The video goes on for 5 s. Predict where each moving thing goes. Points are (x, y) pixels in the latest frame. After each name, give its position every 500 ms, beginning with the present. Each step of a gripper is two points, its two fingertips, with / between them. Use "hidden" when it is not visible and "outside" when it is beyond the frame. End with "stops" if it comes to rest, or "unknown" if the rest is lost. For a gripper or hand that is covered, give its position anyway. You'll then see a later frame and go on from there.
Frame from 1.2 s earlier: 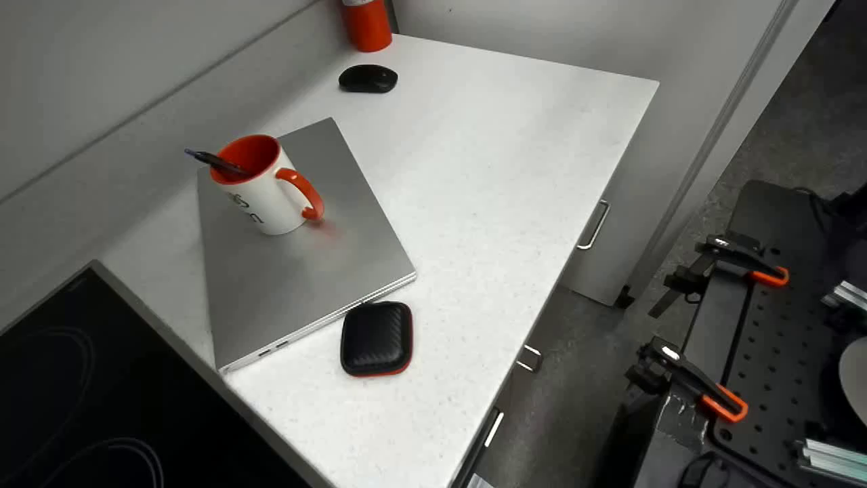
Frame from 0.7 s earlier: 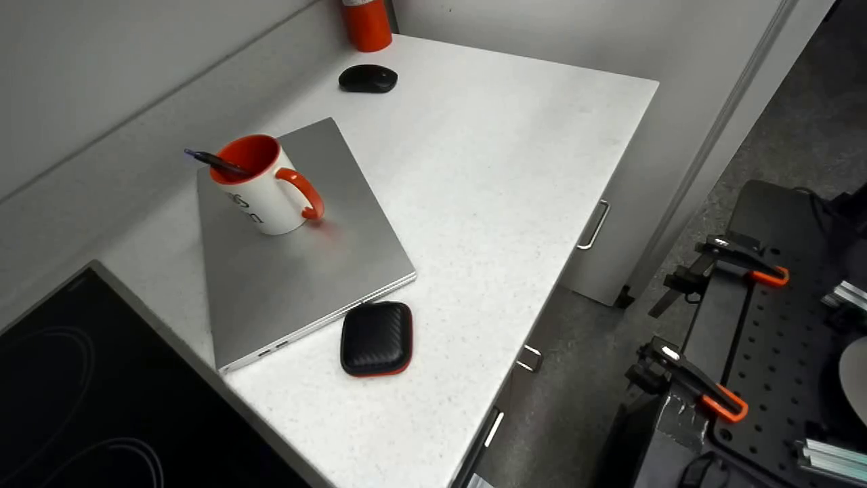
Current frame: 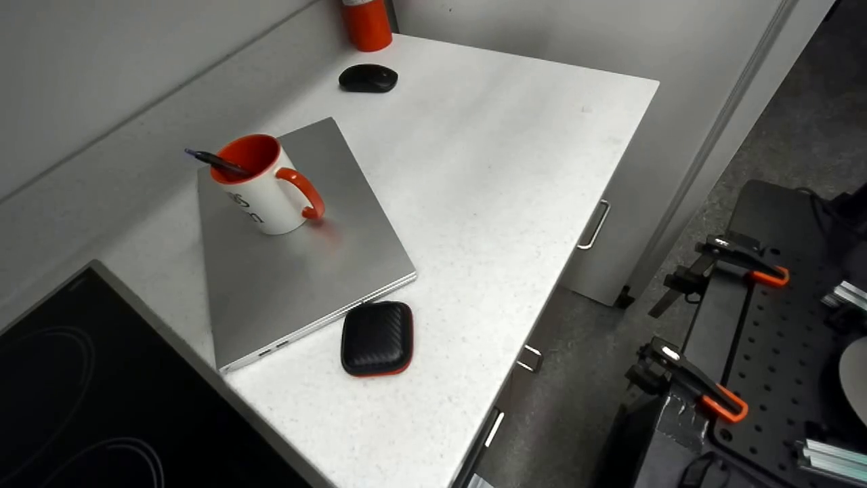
black robot gripper: outside outside (370, 22)/(400, 0) (310, 66)/(343, 33) (256, 105)/(292, 63) (231, 121)/(271, 76) (174, 166)/(218, 111) (186, 173)/(226, 123) (171, 178)/(210, 130) (181, 171)/(198, 150) (164, 147)/(171, 139)

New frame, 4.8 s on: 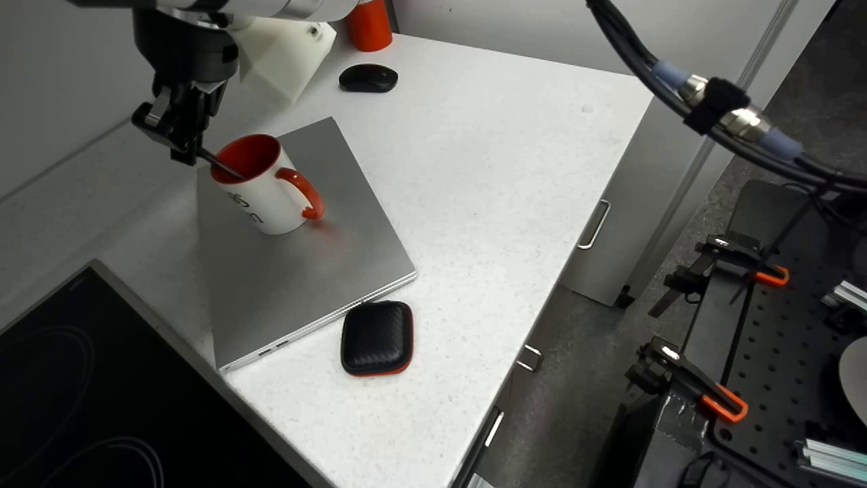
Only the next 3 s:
black ballpoint pen: (240, 178) (211, 151) (202, 76) (355, 92) (453, 109) (467, 129) (481, 148)
black robot gripper: (184, 160)/(191, 152) (136, 125)/(142, 117) (119, 43)/(126, 35) (292, 75)/(297, 67) (400, 101)/(406, 91) (410, 121)/(422, 101) (420, 140)/(438, 111)

